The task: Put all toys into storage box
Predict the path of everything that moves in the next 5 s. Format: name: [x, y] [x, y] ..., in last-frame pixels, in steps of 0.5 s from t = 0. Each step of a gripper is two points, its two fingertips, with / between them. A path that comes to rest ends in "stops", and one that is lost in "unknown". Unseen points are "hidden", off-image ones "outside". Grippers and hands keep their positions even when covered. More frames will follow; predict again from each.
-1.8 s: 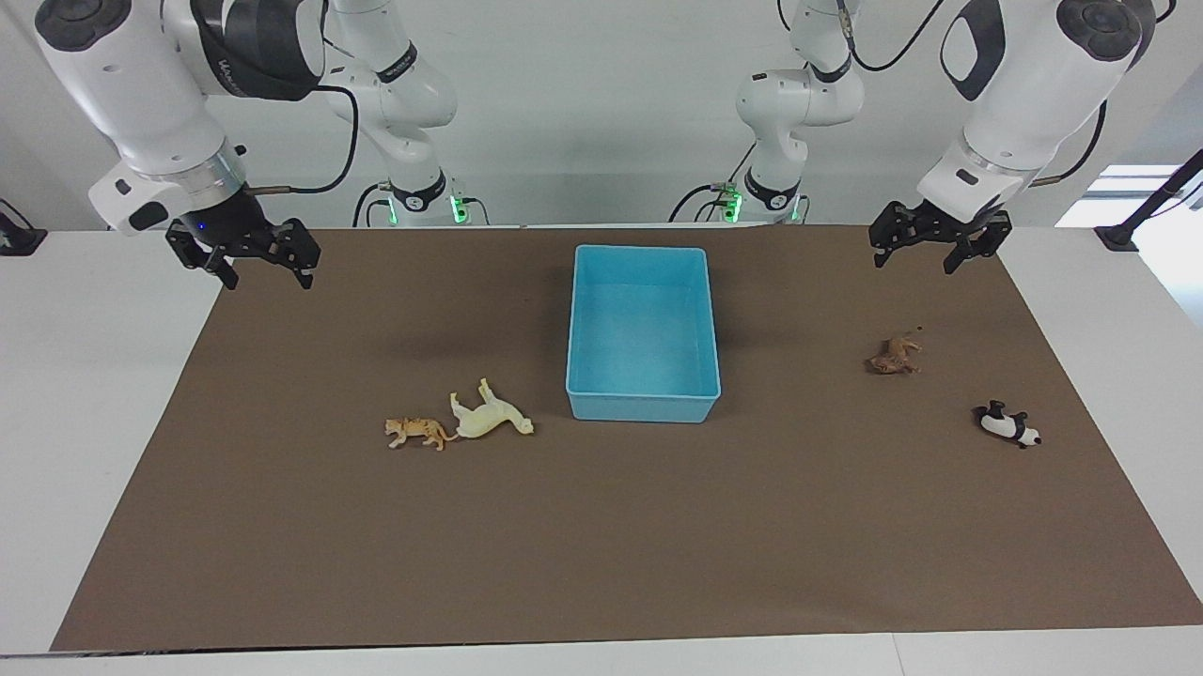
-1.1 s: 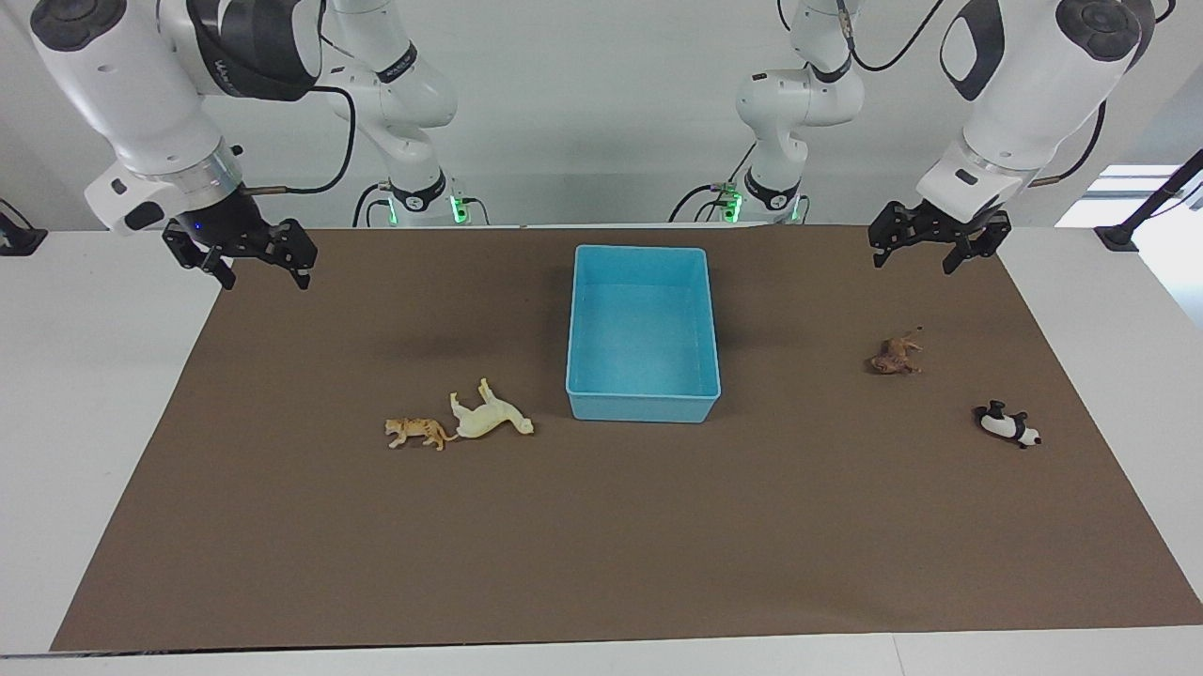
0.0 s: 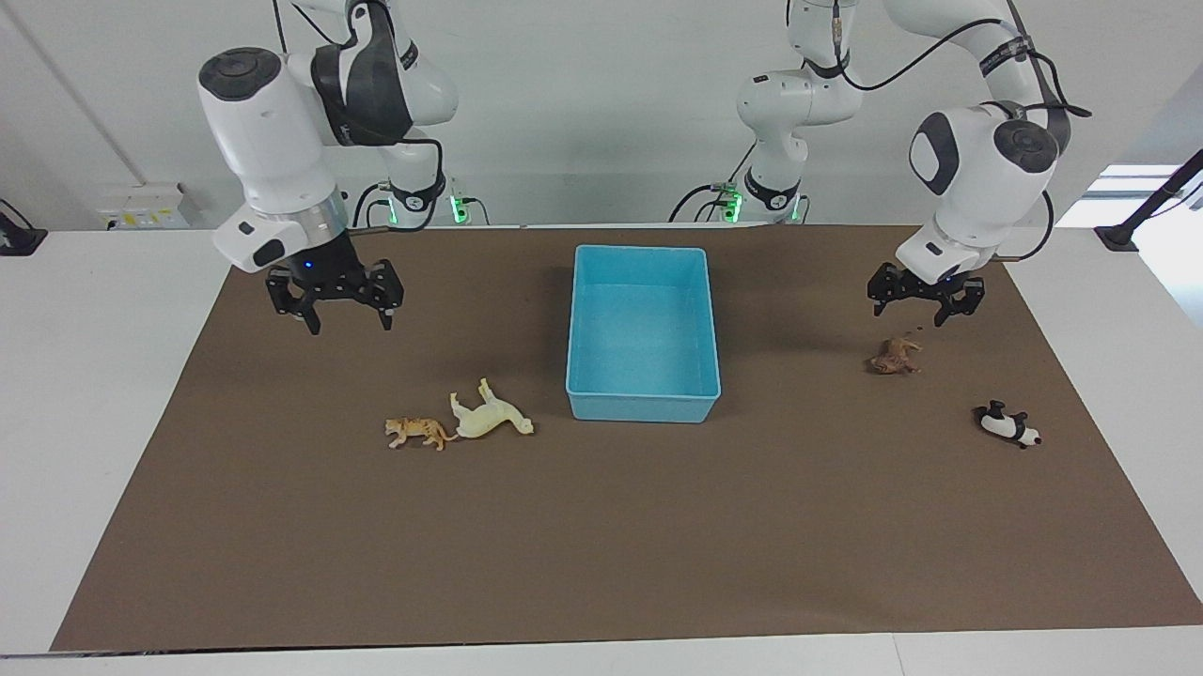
brown toy lion: [893, 357] [893, 357] [893, 357] [893, 358] [892, 364] [885, 365] [778, 334] [686, 316] [660, 339] stops
cream toy llama: [489, 415] [489, 415] [489, 415] [489, 415] [489, 415] [489, 415] [490, 417] [499, 405] [500, 404] [483, 404] [528, 364]
robot's left gripper: [881, 312]/[938, 321] [882, 330]/[934, 341] [878, 342]/[930, 353] [879, 352]/[929, 362] [885, 360]/[913, 366] [882, 357]/[900, 359] [762, 329]/[780, 326] [660, 311]/[676, 306] [653, 310]/[700, 293] [809, 325]/[841, 295] [996, 356]/[1011, 321]
robot's right gripper: [319, 330]/[386, 326] [418, 397]/[478, 395] [430, 386]/[484, 382] [424, 388]/[477, 380] [433, 399]/[484, 387] [433, 408]/[482, 389] [441, 408]/[481, 392] [457, 406]/[468, 401] [460, 405]/[465, 402] [449, 408]/[454, 406] [448, 363]/[455, 361]

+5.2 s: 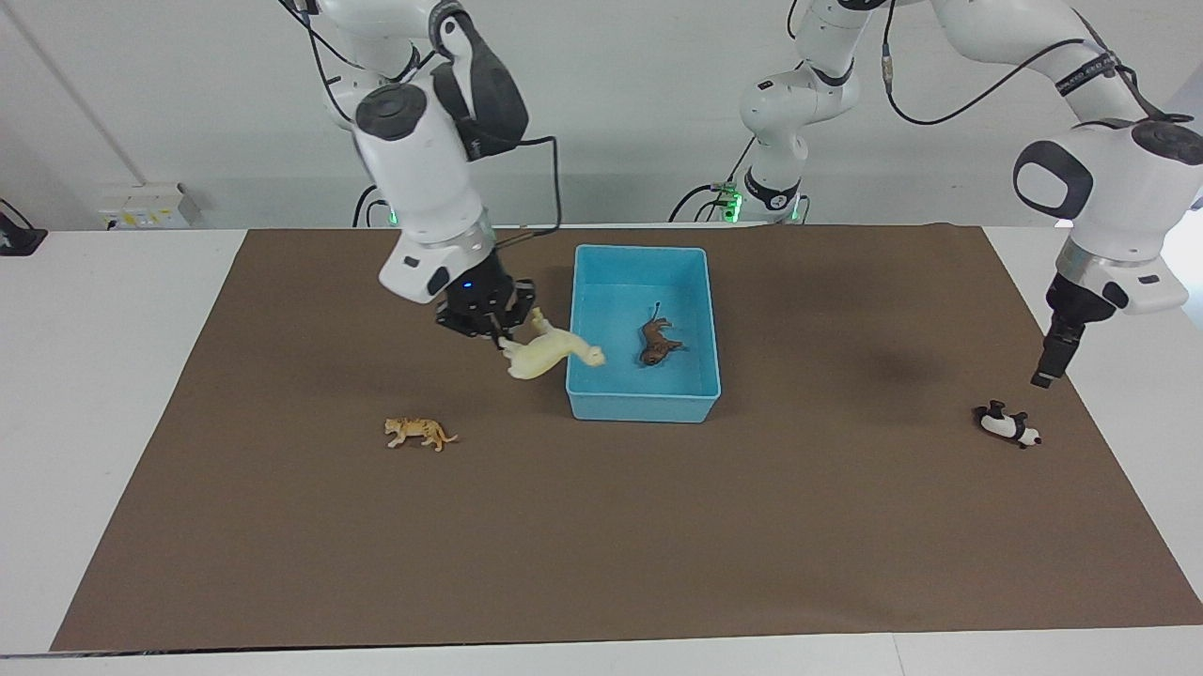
brown toy lion: [658, 342] [654, 333] [651, 318] stops
cream toy llama: [547, 349] [644, 368] [608, 375] stops
toy panda: [1008, 424] [1008, 424] [1008, 424] [1009, 424] [1018, 416] [1002, 400] [822, 369] [693, 337] [645, 351] [636, 358] [635, 359]
orange toy tiger: [419, 432] [419, 432] [419, 432] [419, 432] [419, 432] [419, 432] [419, 432] [421, 434] [414, 445] [438, 415] [470, 397]
robot's left gripper: [1044, 381]/[1054, 344] [1043, 432]/[1047, 394] [1015, 442]/[1021, 405] [998, 438]/[1003, 406] [1010, 431]/[1013, 416] [986, 412]/[992, 394] [800, 381]/[807, 363] [664, 347]/[674, 332] [682, 327]/[708, 295] [835, 261]/[879, 238] [876, 246]/[931, 236]
robot's right gripper: [502, 345]/[509, 344] [612, 311]/[630, 307] [493, 354]/[552, 341] [391, 427]/[441, 389] [396, 449]/[424, 405] [405, 459]/[427, 417] [407, 457]/[427, 416] [403, 457]/[422, 419] [408, 450]/[415, 436] [411, 424]/[427, 411] [468, 398]/[486, 387]

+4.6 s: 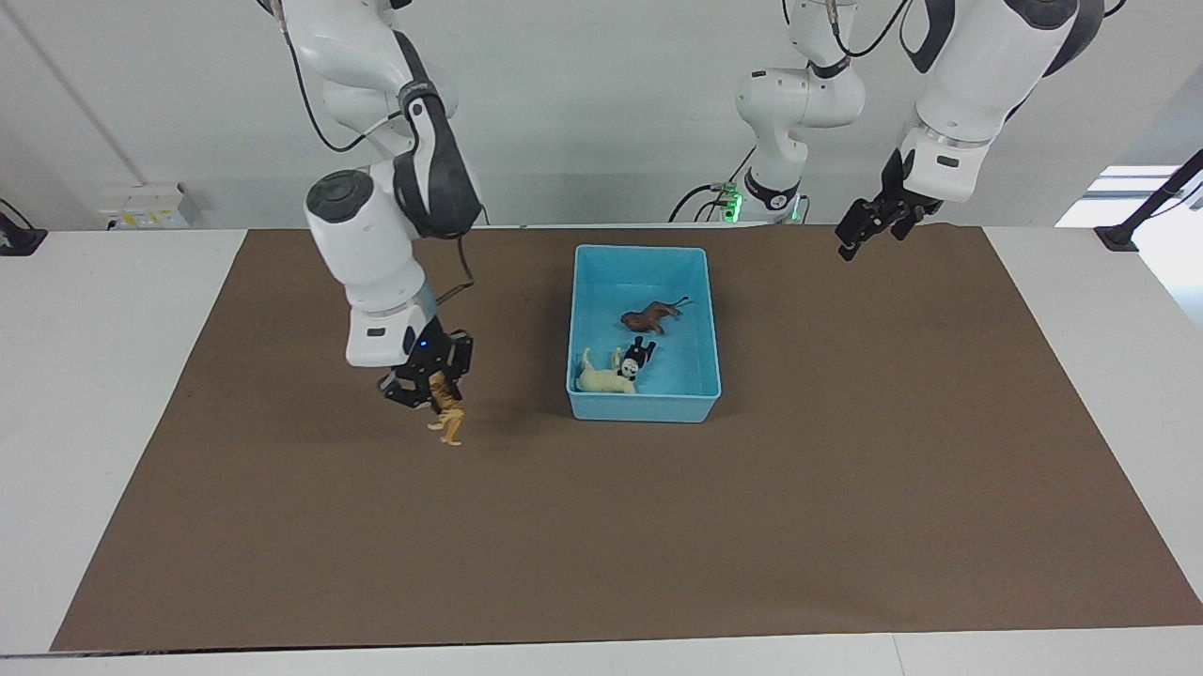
orange toy tiger: [444, 407] [477, 395] [508, 383] [511, 382] [514, 382] [518, 381] [521, 380] [524, 379] [536, 374] [604, 346] [647, 349]
robot's left gripper: [850, 255]/[897, 235] [878, 248]/[934, 239] [865, 258]/[924, 254] stops
robot's right gripper: [440, 410]/[457, 398] [468, 398]/[486, 387] [469, 397]/[486, 387] [504, 382]/[523, 373] [504, 382]/[523, 373] [511, 379]/[530, 371] [513, 378]/[532, 371] [513, 378]/[532, 371] [518, 376]/[538, 369] [607, 339]/[623, 330] [628, 323]/[656, 313]

